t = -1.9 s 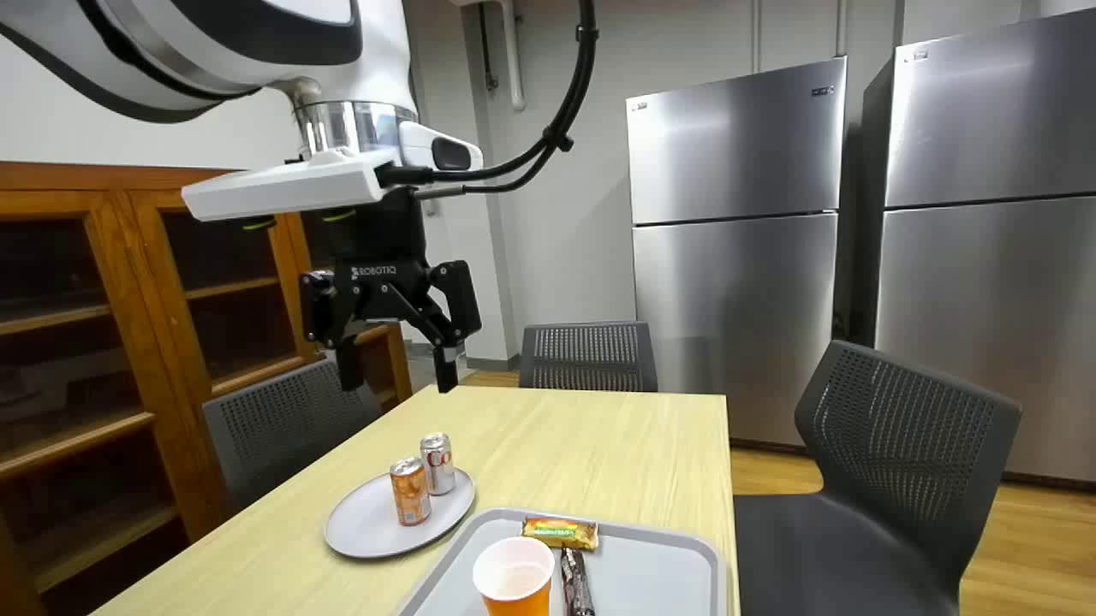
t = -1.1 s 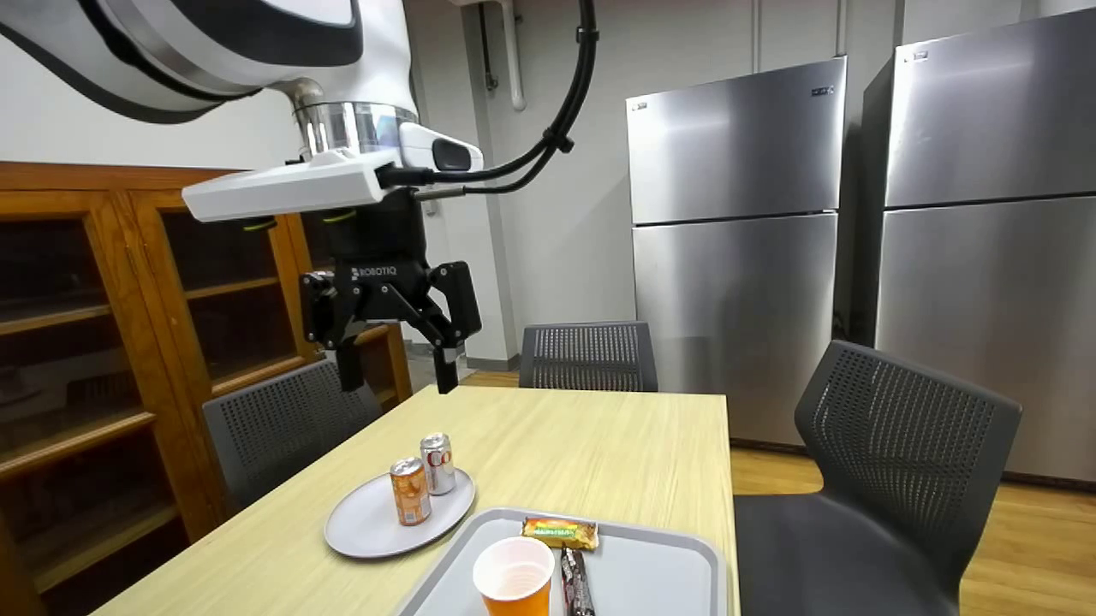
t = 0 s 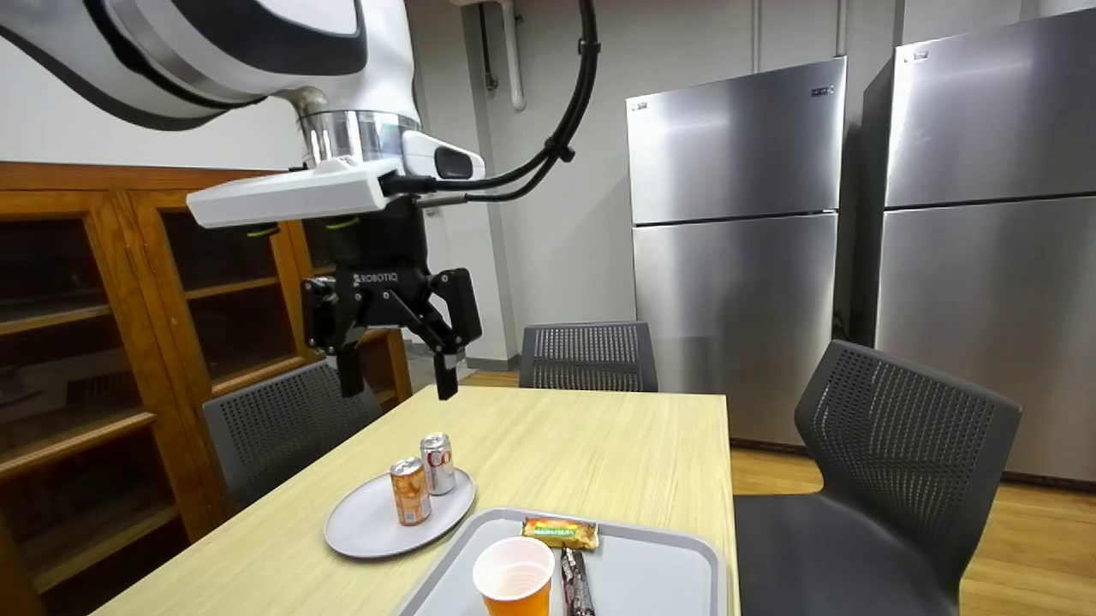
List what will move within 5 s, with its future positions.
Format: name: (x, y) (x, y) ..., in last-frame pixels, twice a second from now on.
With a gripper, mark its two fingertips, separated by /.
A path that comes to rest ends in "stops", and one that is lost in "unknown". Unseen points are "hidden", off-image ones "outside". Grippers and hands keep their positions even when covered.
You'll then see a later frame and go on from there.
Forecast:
gripper: (450, 396)/(359, 397) (466, 416)/(380, 417) (488, 434)/(408, 436) (505, 473)/(430, 474) (506, 522)/(435, 521) (500, 563)/(431, 560) (500, 572)/(431, 568) (503, 568)/(435, 566) (518, 573)/(450, 573) (514, 583)/(462, 583) (501, 595)/(488, 595)

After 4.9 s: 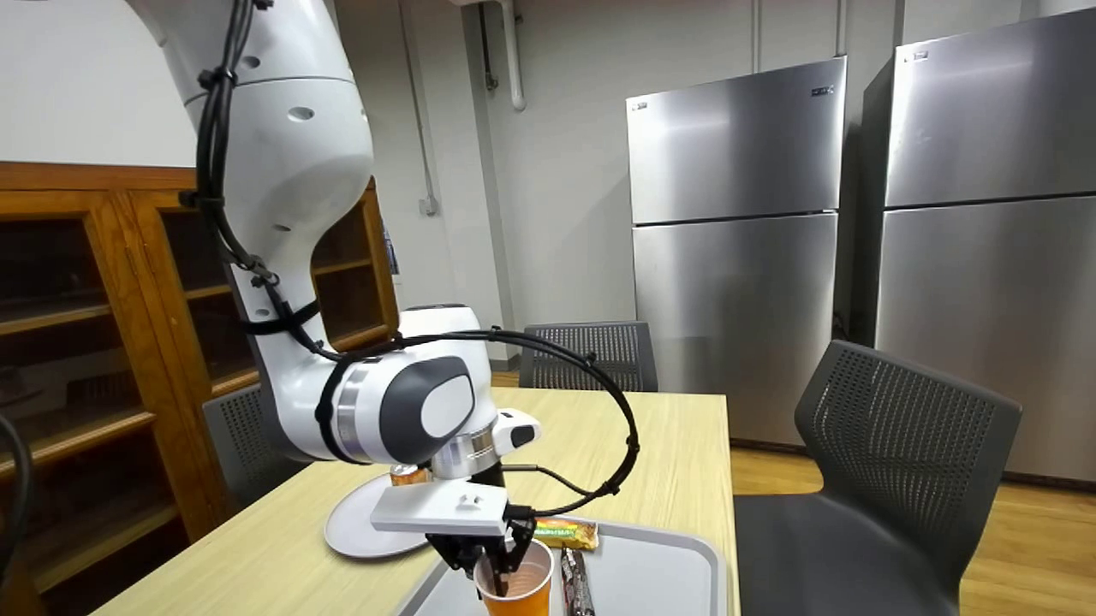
orange plastic cup: (515, 590) (538, 581) (506, 557) (470, 532) (420, 529) (368, 528) (344, 538) (343, 555) stops
gripper: (502, 594)/(484, 594) (512, 588)/(511, 588) (503, 558)/(501, 558) (449, 533)/(448, 533) (388, 520)/(387, 520) (337, 522)/(336, 523) (320, 542)/(319, 542) (324, 559)/(323, 559) (333, 562)/(317, 566) (353, 536)/(304, 548) (377, 505)/(321, 515)

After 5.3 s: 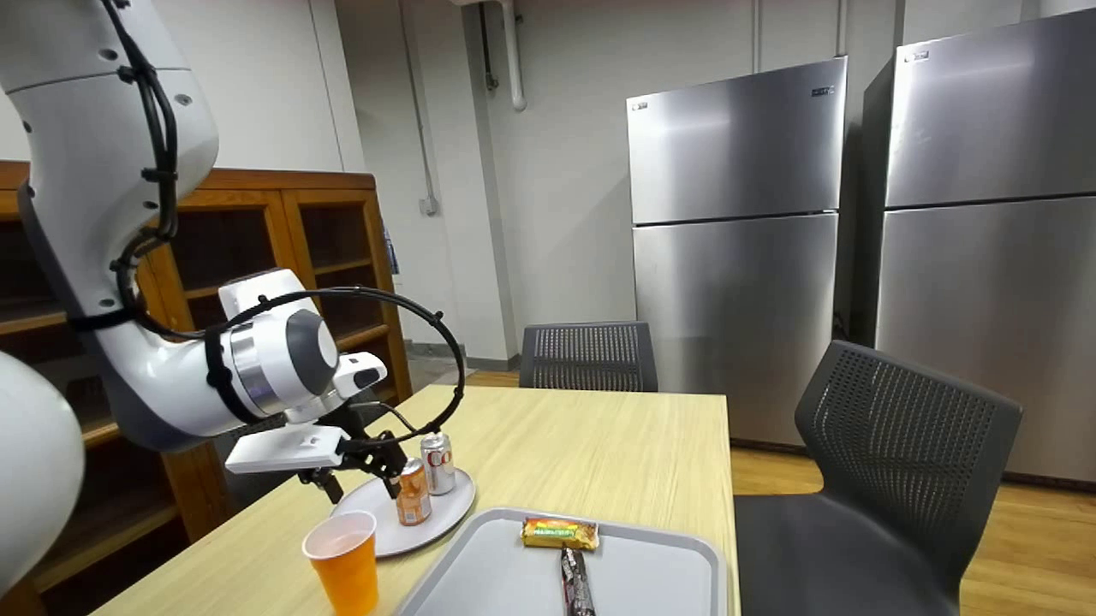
gripper: (394, 491)/(340, 499) (435, 492)/(383, 493) (480, 512)/(426, 512) (543, 531)/(482, 536) (576, 539)/(512, 545) (575, 540)/(511, 546) (578, 544)/(516, 548) (595, 548)/(534, 554) (597, 559)/(537, 566) (601, 569)/(542, 575) (592, 575)/(549, 580)

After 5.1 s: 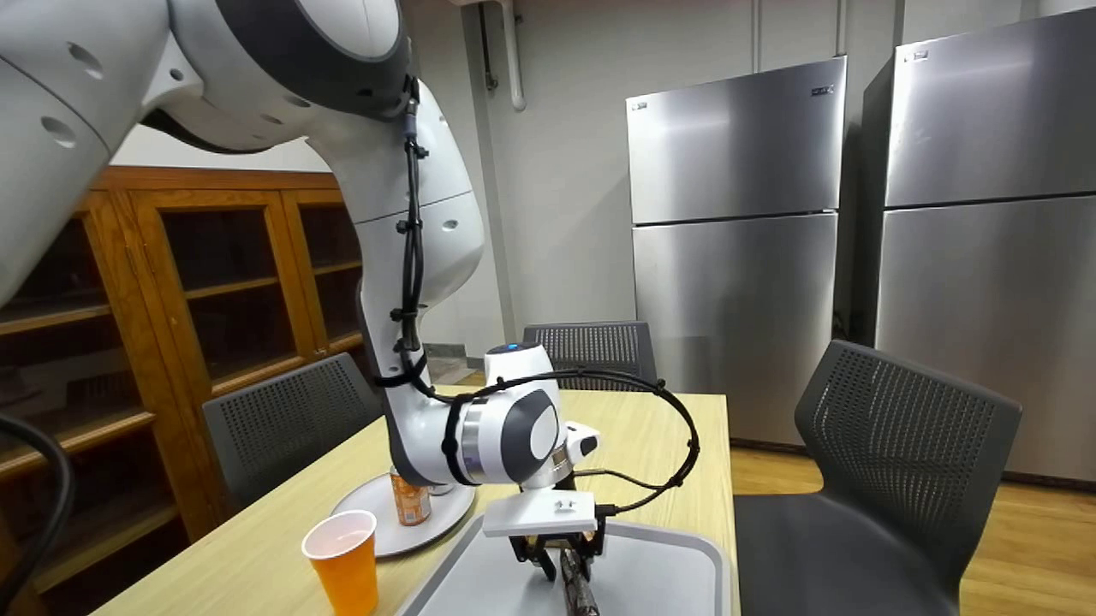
dark brown candy bar: (577, 585) (578, 584) (579, 575) (580, 554) (591, 526) (601, 509) (611, 496) (617, 496) (622, 491) (625, 493) (628, 498)
gripper: (586, 575)/(552, 579) (584, 575)/(565, 577) (585, 567)/(568, 569) (584, 543)/(567, 546) (595, 516)/(578, 518) (605, 494)/(589, 497) (616, 488)/(600, 491) (623, 490)/(608, 492) (628, 485)/(613, 488) stops

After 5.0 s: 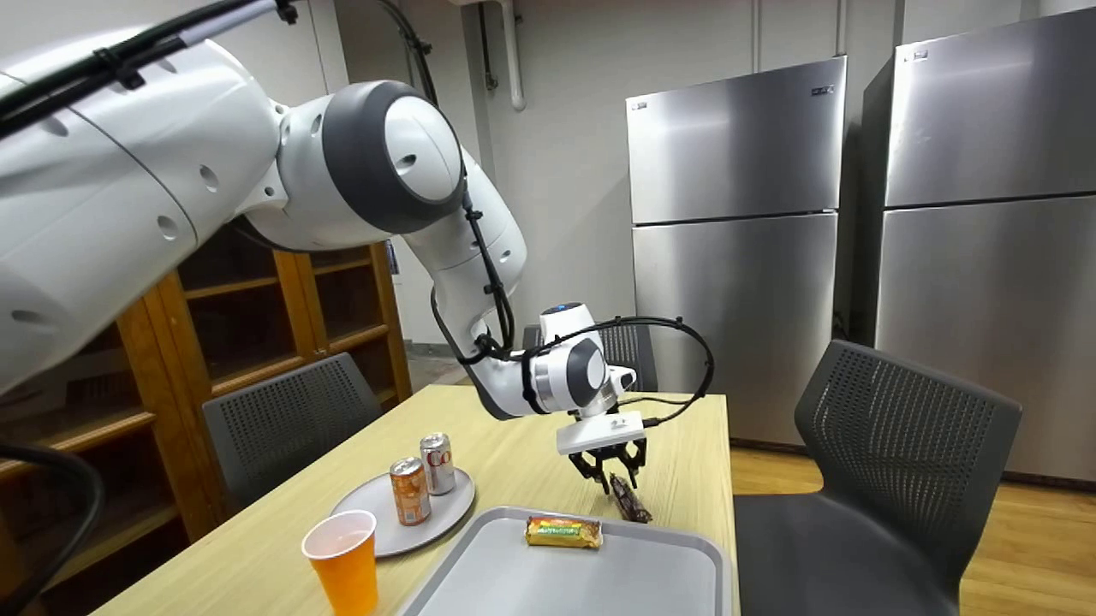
gripper: (634, 486)/(610, 492) (648, 459)/(602, 472) (639, 464)/(589, 477) (629, 476)/(578, 489) (629, 475)/(577, 489) (629, 476)/(577, 489) (628, 478)/(576, 489) (616, 492)/(566, 495) (601, 511)/(558, 500) (592, 525)/(558, 504) (582, 533)/(556, 507)

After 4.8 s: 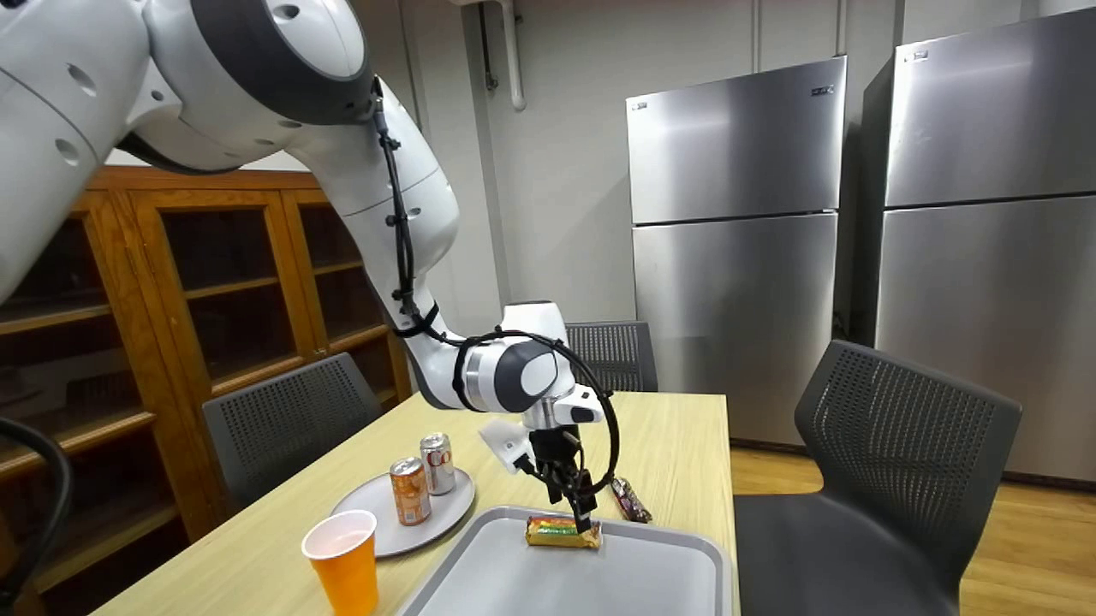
yellow and green granola bar: (563, 532) (563, 532) (563, 532) (567, 540) (567, 525) (563, 486) (562, 469) (567, 466) (570, 470) (571, 478) (574, 487)
gripper: (585, 529)/(557, 504) (578, 542)/(556, 514) (576, 554)/(555, 525) (572, 552)/(561, 537) (572, 537)/(562, 523) (569, 497)/(558, 485) (569, 476)/(556, 466) (574, 471)/(562, 461) (577, 478)/(565, 469) (578, 486)/(566, 477) (580, 487)/(566, 477)

